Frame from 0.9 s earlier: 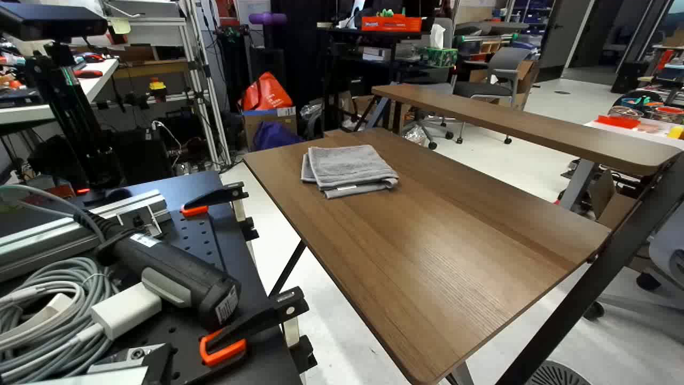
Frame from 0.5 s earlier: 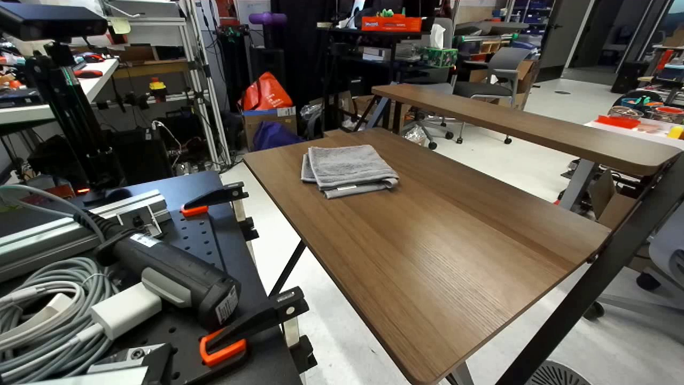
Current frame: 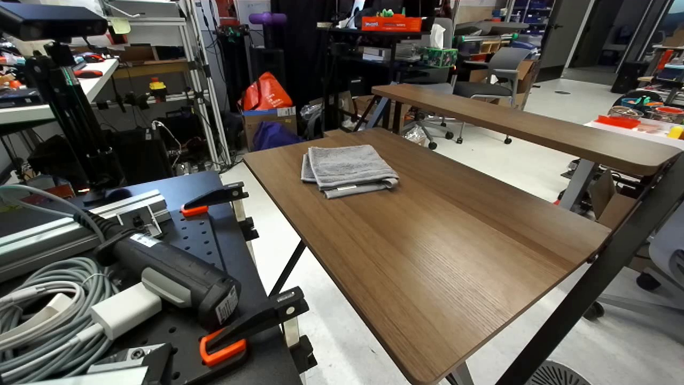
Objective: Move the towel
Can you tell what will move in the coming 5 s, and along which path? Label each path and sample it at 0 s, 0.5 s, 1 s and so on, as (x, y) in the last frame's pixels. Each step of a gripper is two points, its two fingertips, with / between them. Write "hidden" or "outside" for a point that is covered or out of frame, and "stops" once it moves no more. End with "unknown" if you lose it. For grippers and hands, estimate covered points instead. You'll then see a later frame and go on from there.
folded gray towel: (348, 170) (348, 170) (348, 170) (348, 170) (348, 170) (348, 170) (348, 170) (350, 170) (355, 171) (369, 176) (406, 198)
gripper: outside outside outside outside outside (235, 78)/(239, 68) (284, 126)/(288, 111) (321, 150)/(324, 135) (336, 166)/(339, 151) (355, 173)/(360, 158) (392, 196)/(401, 179)

